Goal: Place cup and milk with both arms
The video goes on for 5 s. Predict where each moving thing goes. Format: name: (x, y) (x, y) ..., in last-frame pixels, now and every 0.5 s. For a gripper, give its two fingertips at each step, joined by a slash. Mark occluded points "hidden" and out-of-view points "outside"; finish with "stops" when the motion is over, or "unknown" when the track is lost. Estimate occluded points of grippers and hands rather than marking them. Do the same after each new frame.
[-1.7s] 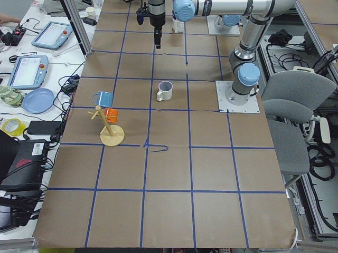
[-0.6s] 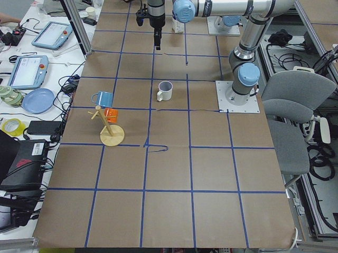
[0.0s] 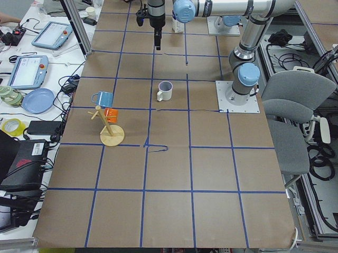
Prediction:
white mug: (165, 91) (165, 91) (165, 91) (165, 91) (165, 91) (165, 91) (161, 89) (157, 86) (152, 83) (145, 70) (139, 55)
robot's left gripper: (159, 51)/(160, 40) (159, 50)/(160, 39) (158, 54)/(159, 43) (161, 77)/(158, 66) (166, 90)/(162, 79) (168, 95)/(162, 85) (169, 98)/(163, 88) (168, 96)/(165, 92) (158, 88)/(158, 88) (146, 71)/(146, 70) (142, 56)/(142, 55)

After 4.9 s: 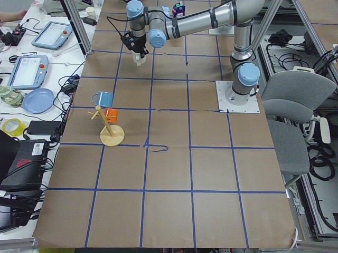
white mug: (139, 56) (141, 52) (143, 48) (146, 47) (148, 49) stops
robot's left gripper: (143, 59)/(143, 58) (142, 51)/(142, 50) (146, 49)/(145, 48) (149, 49)/(148, 49) (152, 52)/(150, 50) (148, 50)/(144, 42) (141, 49)/(138, 40) (140, 56)/(136, 46) (143, 59)/(141, 49) (143, 61)/(141, 51) (143, 64)/(142, 53)
robot's right gripper: outside outside outside outside (174, 7)/(172, 0) (180, 12)/(177, 5) (181, 12)/(179, 7) (179, 10)/(177, 8) (166, 9)/(165, 6) (150, 16)/(151, 14) (147, 26)/(148, 23)

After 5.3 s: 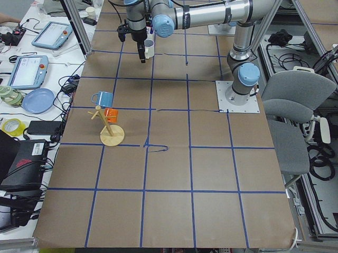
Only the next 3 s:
robot's left gripper: (144, 63)/(143, 52) (147, 62)/(146, 51) (148, 57)/(147, 47) (152, 53)/(151, 42) (155, 49)/(155, 39) (157, 47)/(157, 37) (158, 47)/(158, 36)
robot's right gripper: (149, 25)/(150, 23) (148, 23)/(149, 19) (146, 4)/outside outside outside stops

